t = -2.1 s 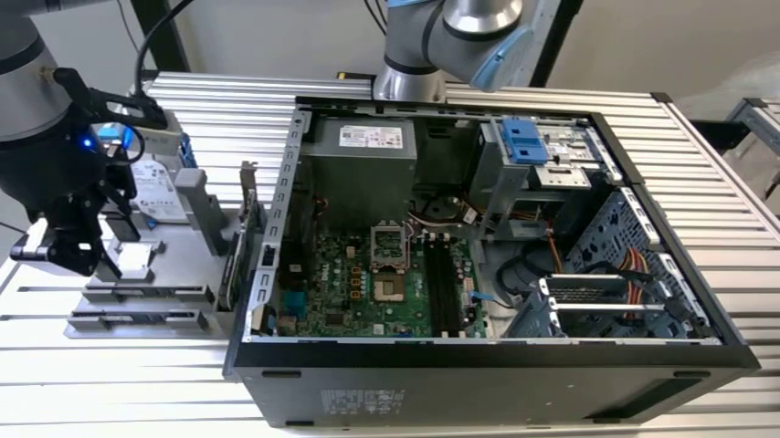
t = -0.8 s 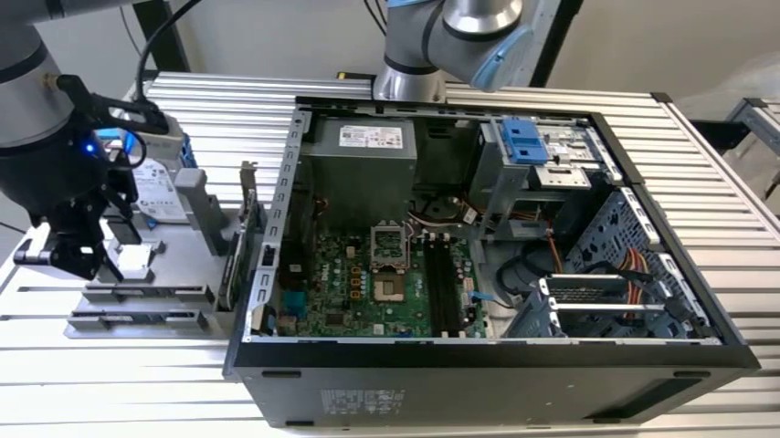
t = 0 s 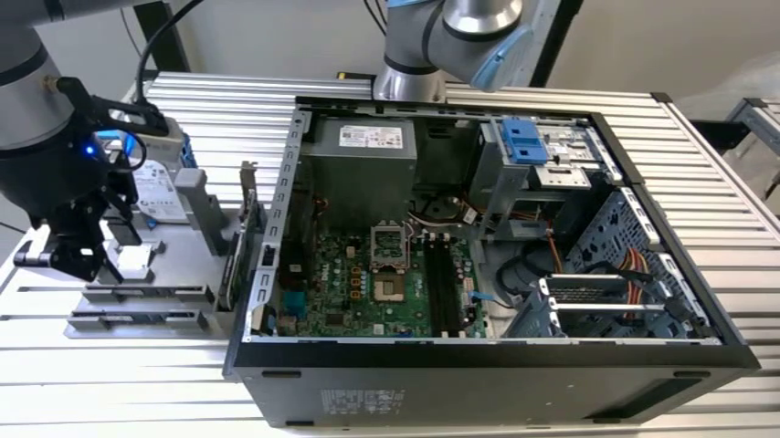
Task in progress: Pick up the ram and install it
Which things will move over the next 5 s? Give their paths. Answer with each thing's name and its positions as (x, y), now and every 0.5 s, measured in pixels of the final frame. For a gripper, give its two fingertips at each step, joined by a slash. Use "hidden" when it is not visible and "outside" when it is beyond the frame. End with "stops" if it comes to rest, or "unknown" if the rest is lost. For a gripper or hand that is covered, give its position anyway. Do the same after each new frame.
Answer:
black robot gripper: (121, 282)/(139, 245) (122, 283)/(139, 246) (122, 283)/(139, 247) (123, 287)/(140, 249) (124, 290)/(141, 252) (125, 291)/(142, 254) (126, 293)/(143, 256) stops

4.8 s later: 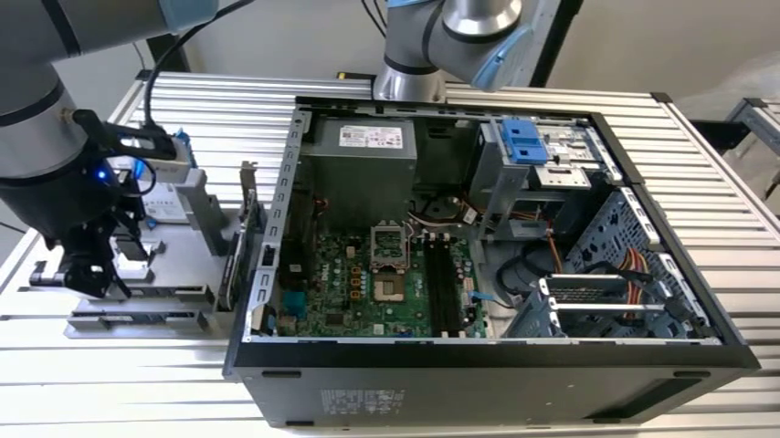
black robot gripper: (129, 297)/(146, 260) (129, 298)/(147, 261) (130, 300)/(147, 264) (131, 303)/(148, 266) (132, 305)/(149, 270) (133, 308)/(150, 273) (134, 311)/(151, 276) (135, 312)/(152, 277) stops

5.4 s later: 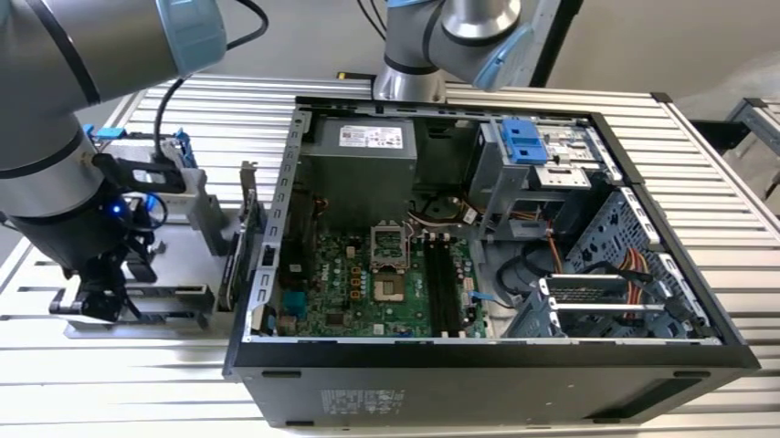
black robot gripper: (139, 318)/(155, 282) (140, 319)/(156, 284) (141, 320)/(157, 285) (142, 321)/(157, 286) (142, 322)/(158, 287) (143, 322)/(158, 287) (143, 323)/(158, 288) (143, 326)/(158, 290) (144, 328)/(158, 293) stops

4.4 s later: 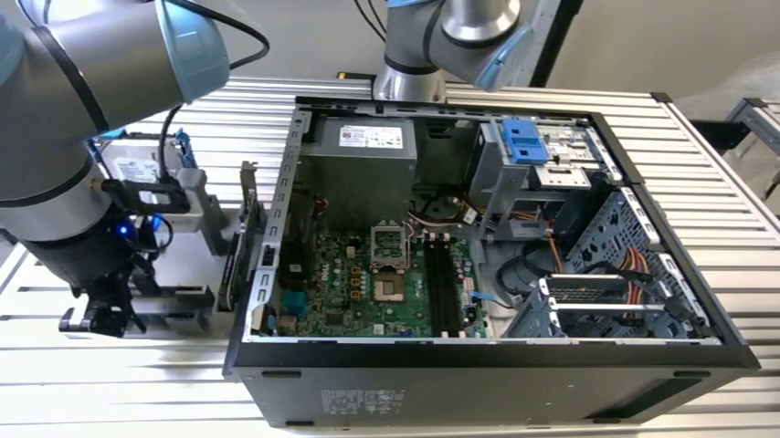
black robot gripper: (144, 331)/(158, 296) (144, 334)/(158, 298) (144, 336)/(159, 301) (145, 339)/(160, 304) (150, 328)/(156, 315) stops

